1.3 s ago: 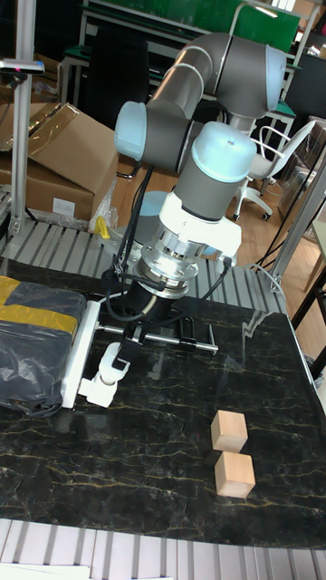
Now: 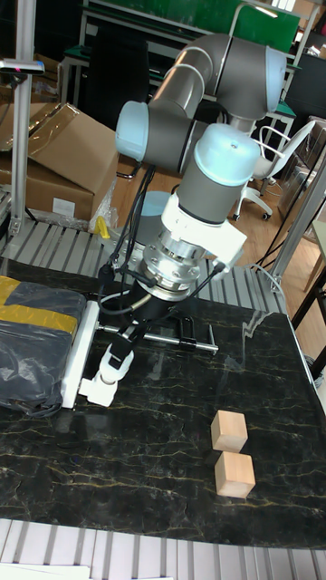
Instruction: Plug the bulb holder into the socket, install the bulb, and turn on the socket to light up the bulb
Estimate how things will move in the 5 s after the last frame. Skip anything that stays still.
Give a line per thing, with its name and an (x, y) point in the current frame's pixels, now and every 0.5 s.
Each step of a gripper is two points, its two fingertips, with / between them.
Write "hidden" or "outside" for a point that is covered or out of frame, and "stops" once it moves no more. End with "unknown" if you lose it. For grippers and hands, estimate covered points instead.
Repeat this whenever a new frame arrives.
black two-finger gripper: (114, 366)/(124, 350) (112, 366)/(126, 352) (110, 365)/(128, 353) (109, 364)/(129, 354) (110, 364)/(131, 355) (112, 363)/(133, 357) (113, 365)/(135, 356) (115, 368)/(136, 356) (117, 370)/(138, 355) (122, 369)/(138, 350) (127, 367)/(139, 345)

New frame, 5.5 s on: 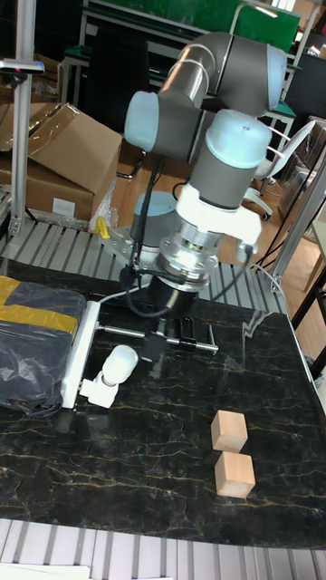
white light bulb: (119, 365) (119, 365) (119, 365) (119, 365) (119, 365) (117, 363) (116, 362) (115, 361) (113, 361) (112, 361) (110, 359)
black two-finger gripper: (144, 367)/(147, 346) (169, 378)/(167, 355) (155, 386)/(155, 362) (142, 394)/(144, 369) (131, 398)/(134, 373) (120, 392)/(124, 368) (119, 391)/(123, 367) (118, 389)/(122, 366) (116, 389)/(120, 366) stops

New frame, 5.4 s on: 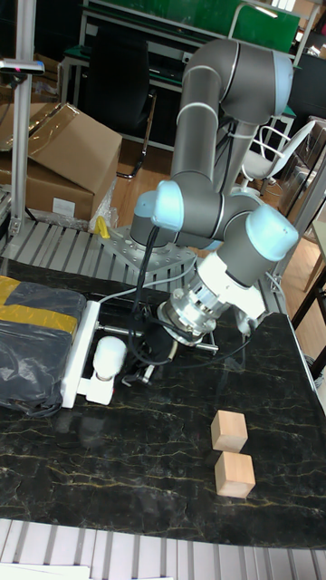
black two-finger gripper: (116, 387)/(120, 364) (138, 377)/(141, 354) (156, 367)/(157, 344) (159, 350)/(160, 329) (157, 346)/(158, 326) (151, 351)/(153, 330) (147, 355)/(149, 333) (144, 356)/(143, 334) (133, 356)/(133, 334) (129, 358)/(129, 336) (125, 360)/(125, 338)

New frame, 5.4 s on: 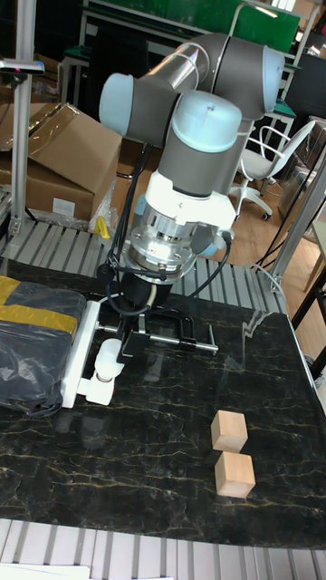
black two-finger gripper: (122, 362)/(122, 340) (121, 362)/(121, 342) (120, 363)/(120, 344) (119, 363)/(118, 346) (118, 365)/(117, 347) (116, 367)/(117, 349) (116, 367)/(116, 349) (114, 368)/(116, 349) (111, 368)/(118, 350) (108, 368)/(119, 351) (107, 368)/(122, 352)

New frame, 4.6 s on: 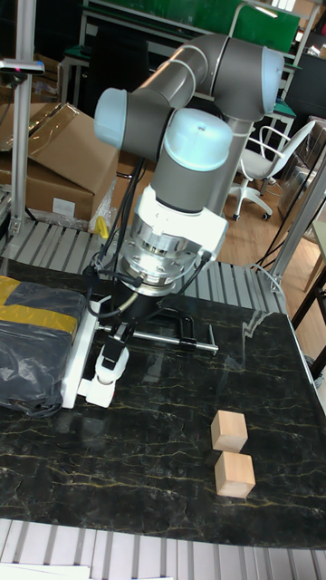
black two-finger gripper: (107, 367)/(120, 351) (107, 368)/(123, 353) (106, 367)/(125, 354) (103, 365)/(127, 356) (101, 363)/(129, 358) (101, 361)/(129, 359) (101, 359)/(130, 360) (101, 359)/(130, 363) (101, 359)/(131, 366) stops

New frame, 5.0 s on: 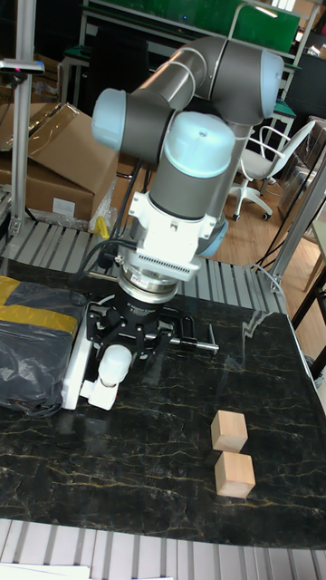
black two-finger gripper: (99, 358)/(132, 367) (114, 356)/(148, 357) (128, 353)/(160, 345) (144, 346)/(160, 329) (143, 357)/(143, 336) (142, 367)/(125, 343) (141, 374)/(114, 347) (138, 374)/(111, 348) (136, 374)/(107, 350) (134, 374)/(105, 351) (133, 374)/(106, 353)

